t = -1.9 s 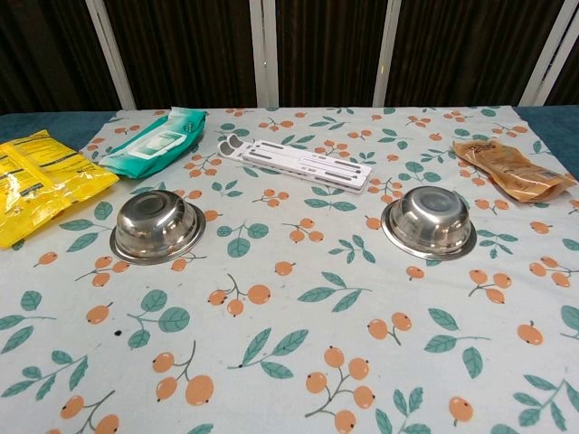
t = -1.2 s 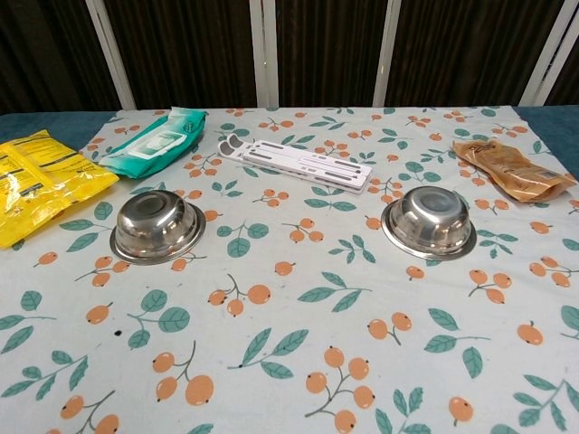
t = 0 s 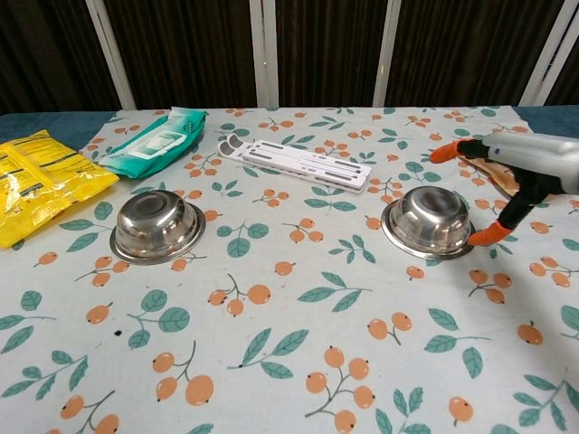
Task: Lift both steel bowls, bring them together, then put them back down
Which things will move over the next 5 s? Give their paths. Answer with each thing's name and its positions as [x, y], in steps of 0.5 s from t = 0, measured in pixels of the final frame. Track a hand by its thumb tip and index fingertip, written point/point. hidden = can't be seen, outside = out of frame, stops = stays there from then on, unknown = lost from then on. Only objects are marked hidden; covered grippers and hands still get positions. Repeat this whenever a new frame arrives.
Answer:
steel bowl: [429, 223] [429, 223] [430, 224] [427, 224] [447, 200] [522, 136] hidden hidden hidden hidden hidden
left robot hand: outside outside outside outside outside [0, 158]/[3, 98] [90, 212]/[114, 151] [156, 243]/[190, 181] [171, 248]/[205, 187] [165, 250]/[195, 198] [163, 243]/[187, 197]
right robot hand: [470, 241]/[431, 160] [439, 248]/[406, 175] [435, 255]/[407, 187] [432, 256]/[405, 188] [452, 233]/[424, 164] [534, 172]/[503, 97] outside outside outside outside outside

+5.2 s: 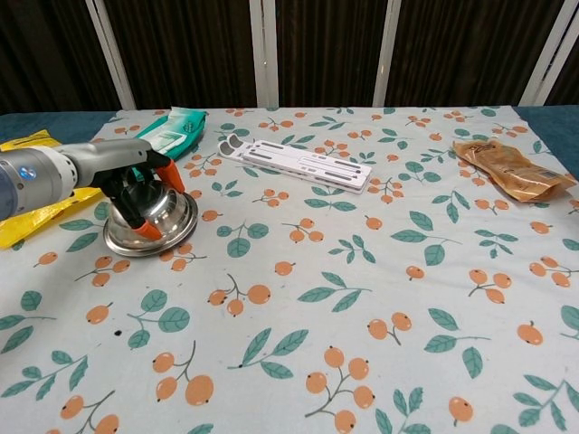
steel bowl: hidden hidden hidden [499, 14] [423, 41] [341, 64] [314, 65] [324, 68] [336, 72] [397, 72] [468, 105]
steel bowl: [150, 218] [151, 170] [109, 45] [155, 39] [194, 46] [233, 63] [249, 69] [252, 71] [257, 73] [196, 77] [109, 119]
left robot hand: [160, 237]/[183, 192] [161, 178]/[177, 131] [100, 20]/[102, 0] [139, 6]/[145, 0] [192, 26]/[190, 0] [238, 56]/[232, 7] [255, 66]/[251, 14] [260, 70]/[258, 13] [265, 73]/[264, 12] [207, 79]/[211, 19] [123, 124]/[132, 75]
right robot hand: outside outside outside [522, 0]/[516, 0] [433, 29]/[432, 0] [338, 55]/[346, 9] [303, 56]/[315, 15] [314, 61]/[324, 18] [328, 65]/[338, 20] [396, 80]/[391, 22] [477, 143]/[438, 67]

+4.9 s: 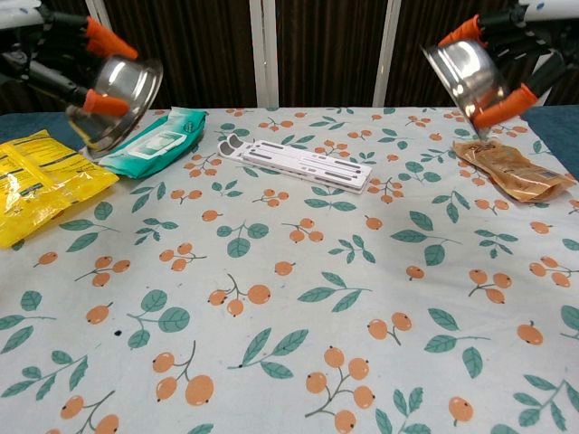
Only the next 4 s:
steel bowl: [469, 85] [468, 186] [455, 218] [458, 224] [460, 226] stops
steel bowl: [115, 103] [87, 183] [136, 208] [156, 224] stops
left robot hand: [128, 108]/[137, 56] [106, 185]/[114, 149] [155, 210]/[159, 174] [174, 223]/[181, 178] [180, 211]/[188, 161] [171, 188]/[179, 134] [138, 165]/[152, 106] outside outside
right robot hand: [474, 123]/[439, 45] [487, 222]/[436, 153] [476, 251]/[426, 186] [479, 255]/[430, 192] [480, 250]/[429, 181] [485, 228]/[438, 153] [504, 191]/[467, 113] outside outside

